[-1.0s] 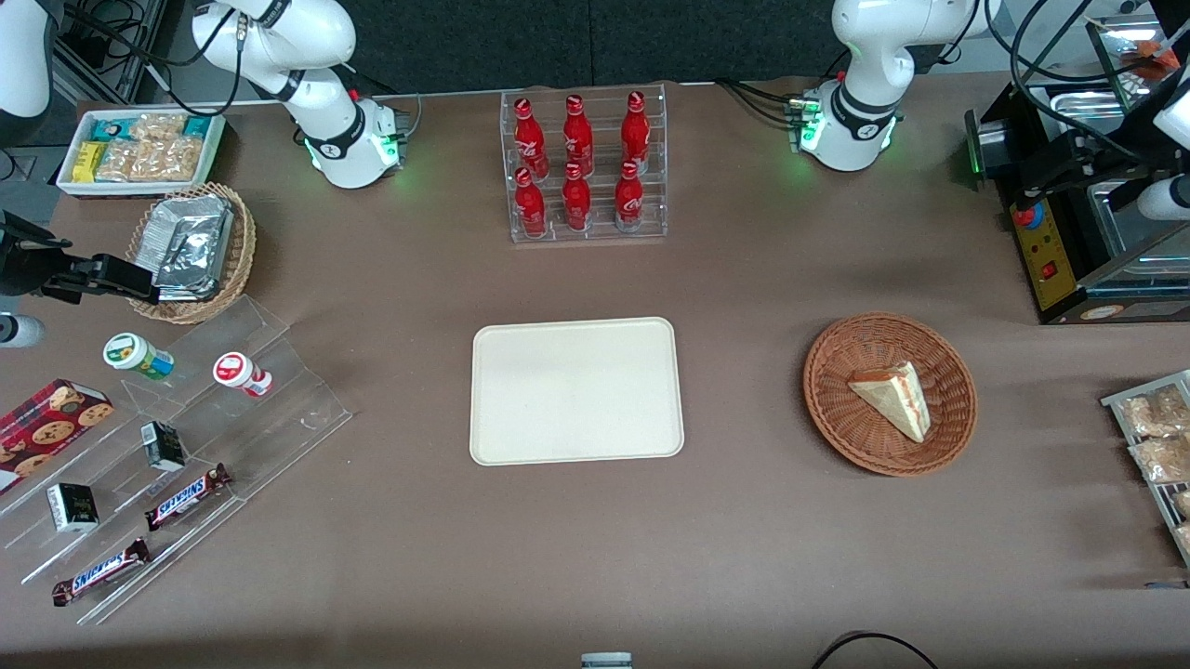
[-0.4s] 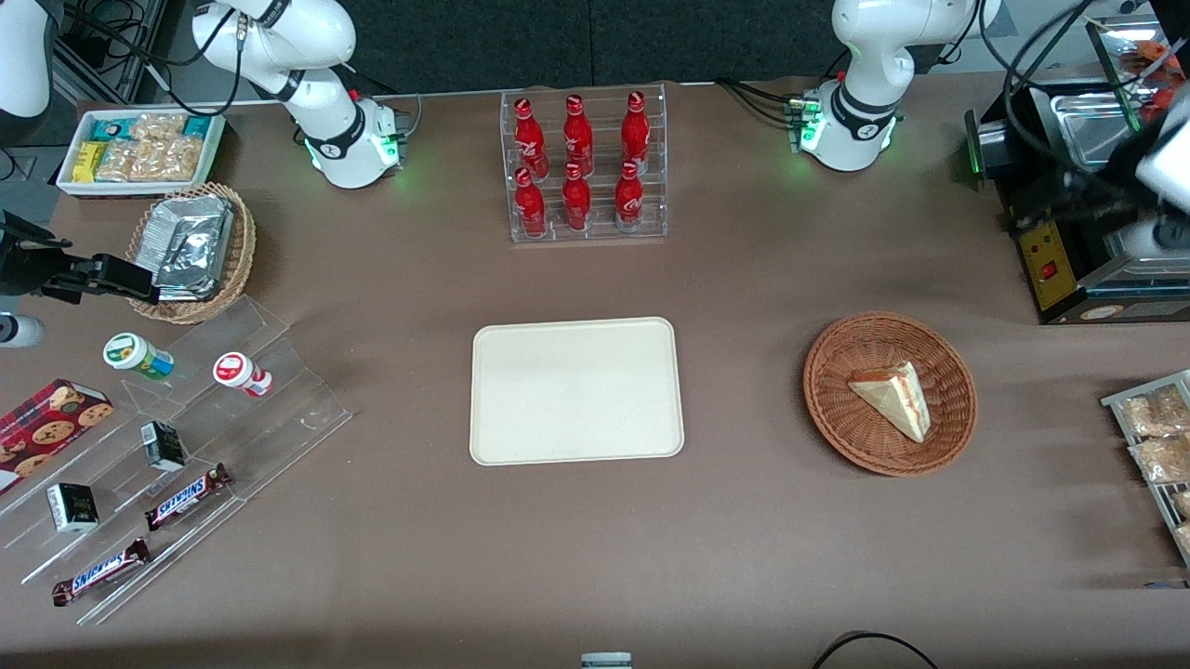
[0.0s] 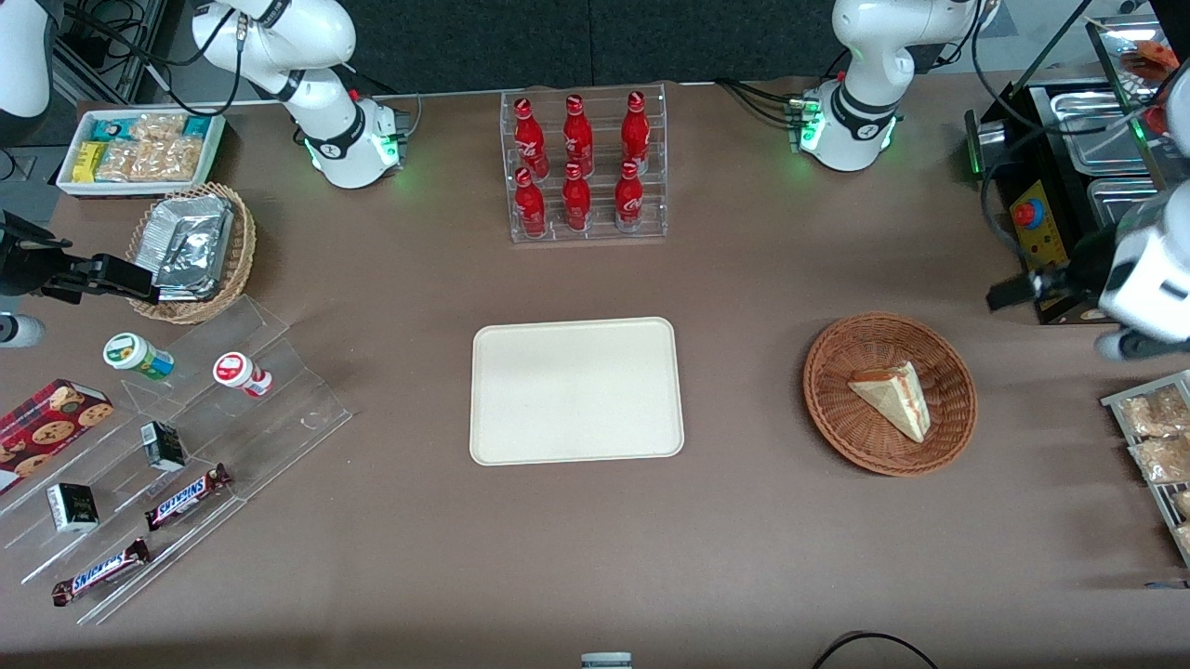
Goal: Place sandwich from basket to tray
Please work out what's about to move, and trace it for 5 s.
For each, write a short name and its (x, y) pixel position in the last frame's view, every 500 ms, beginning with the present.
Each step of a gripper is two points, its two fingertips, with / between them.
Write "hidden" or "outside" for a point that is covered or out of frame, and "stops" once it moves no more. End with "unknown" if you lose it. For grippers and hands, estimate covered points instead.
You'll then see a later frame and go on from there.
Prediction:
triangular sandwich: (896, 398) (896, 398) (896, 398) (896, 398) (896, 398) (896, 398) (896, 398) (902, 403) (845, 386) (727, 376) (630, 380)
gripper: (992, 305)/(1060, 289) (949, 367)/(994, 332) (913, 388)/(945, 351) (906, 391)/(934, 355) (886, 399)/(913, 363) (879, 397)/(906, 362) (885, 393)/(901, 372) (897, 394)/(901, 388) (857, 367)/(864, 362) (706, 338)/(714, 336) (617, 343)/(625, 342)

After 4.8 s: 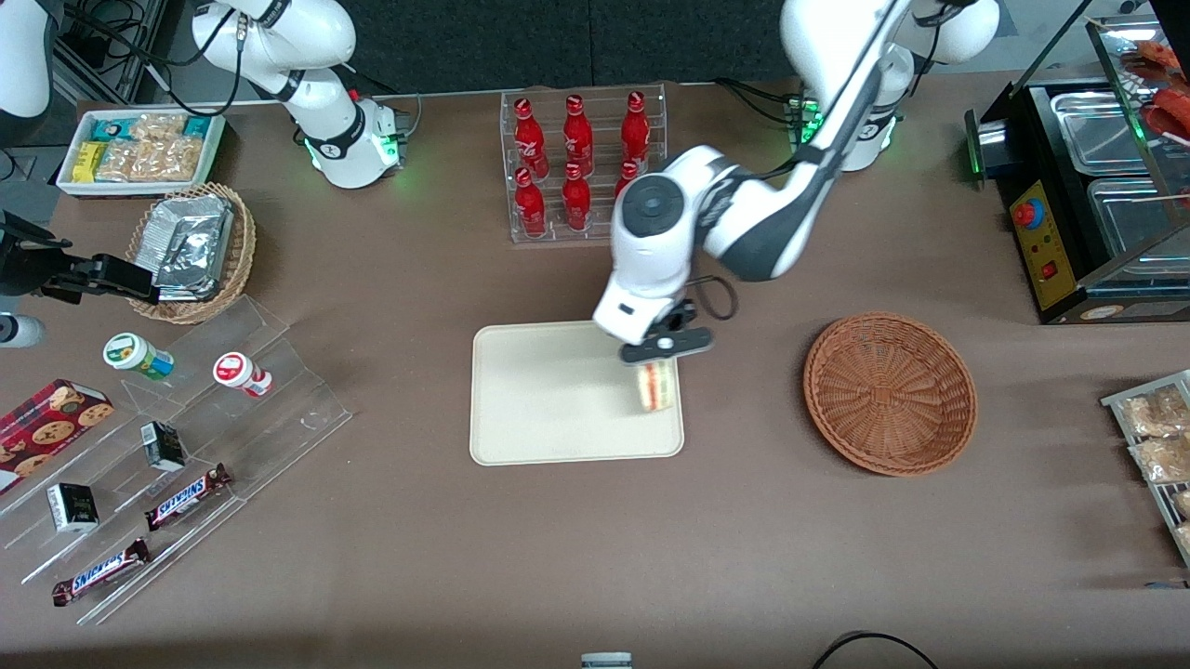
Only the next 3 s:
triangular sandwich: (653, 381) (597, 379) stops
gripper: (644, 343)/(652, 341) (594, 343)/(601, 342) (592, 360)/(599, 359) (573, 362)/(609, 358) (613, 369)/(671, 348) (746, 338)/(808, 304) (914, 242)/(990, 219)

